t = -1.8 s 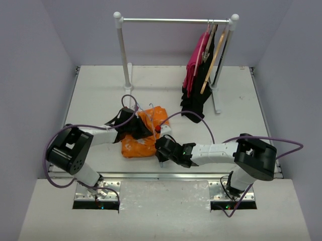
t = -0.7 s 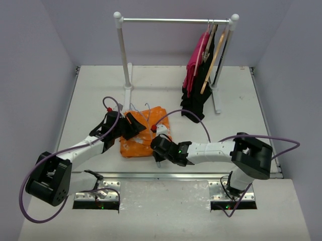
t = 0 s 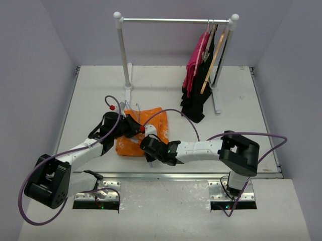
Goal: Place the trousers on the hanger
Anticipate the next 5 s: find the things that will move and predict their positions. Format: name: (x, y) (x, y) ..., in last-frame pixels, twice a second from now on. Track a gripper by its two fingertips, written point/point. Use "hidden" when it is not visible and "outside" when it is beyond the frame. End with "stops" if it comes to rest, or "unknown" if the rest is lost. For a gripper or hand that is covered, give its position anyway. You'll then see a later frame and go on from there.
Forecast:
orange patterned trousers: (142, 133) (142, 133) (142, 133) (143, 132) (147, 130) (151, 128) (153, 129) (153, 131) stops
light blue hanger: (140, 130) (134, 131) (132, 134) (131, 135) (132, 135) (133, 135) (134, 136) (133, 137) (132, 137) stops
robot's left gripper: (145, 129)/(146, 129) (138, 128)/(138, 128) (135, 131)/(135, 131) (133, 132)/(133, 132) (134, 133)/(134, 133) (135, 133)/(135, 133) (136, 132)/(136, 132) (137, 135)/(137, 135) (134, 135)/(134, 135) stops
robot's right gripper: (145, 154)/(145, 154) (148, 165)/(159, 158) (150, 144)/(163, 142) (145, 140)/(157, 140) (150, 135)/(150, 135) (168, 126)/(168, 126) (173, 133)/(174, 133) (168, 129)/(171, 128) (146, 141)/(146, 141) (148, 145)/(148, 145) (144, 158)/(144, 158)

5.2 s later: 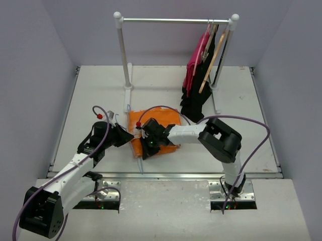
orange patterned trousers: (154, 132) (154, 132) (154, 134) (153, 134) (145, 123) (144, 124) (147, 129) (148, 125) (141, 114) (139, 107) (139, 101)
light blue hanger: (131, 138) (131, 139) (130, 138) (129, 133) (132, 112) (134, 108) (136, 113) (136, 109) (134, 96) (131, 91) (132, 84)
robot's left gripper: (132, 136)/(132, 136) (134, 137)/(134, 137) (132, 136)/(132, 136) (131, 130)/(131, 130) (134, 105)/(134, 105) (142, 99)/(142, 99) (145, 110)/(145, 110) (142, 104)/(142, 104) (142, 88)/(142, 88) (139, 78)/(139, 78) (136, 78)/(136, 78)
robot's right gripper: (144, 158)/(144, 158) (144, 148)/(144, 148) (140, 137)/(140, 137) (146, 138)/(146, 138) (157, 129)/(158, 129) (157, 122)/(159, 121) (153, 129)/(164, 125) (144, 139)/(157, 130) (146, 151)/(158, 138) (143, 139)/(158, 127) (142, 134)/(156, 121)

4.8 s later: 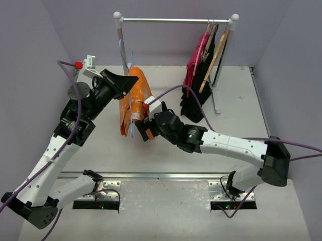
orange patterned trousers: (137, 103) (143, 98) (153, 96) (152, 81) (149, 75) (150, 75) (151, 77) stops
light blue hanger: (129, 87) (137, 80) (146, 70) (144, 54) (143, 49) (144, 51) (144, 54) (142, 58) stops
robot's left gripper: (136, 77)/(136, 77) (142, 73)/(142, 73) (155, 64)/(155, 64) (155, 42)/(155, 42) (151, 37)/(151, 37) (151, 38)/(151, 38) (151, 45)/(151, 45) (146, 49)/(150, 47) (126, 54)/(139, 48) (93, 86)/(109, 78) (76, 121)/(97, 117)
robot's right gripper: (139, 127)/(154, 115) (152, 134)/(166, 121) (172, 128)/(190, 118) (187, 125)/(206, 117) (194, 124)/(213, 116) (196, 124)/(216, 116) (195, 126)/(215, 117) (192, 127)/(211, 118) (183, 128)/(202, 119) (189, 124)/(209, 117) (210, 139)/(231, 135)

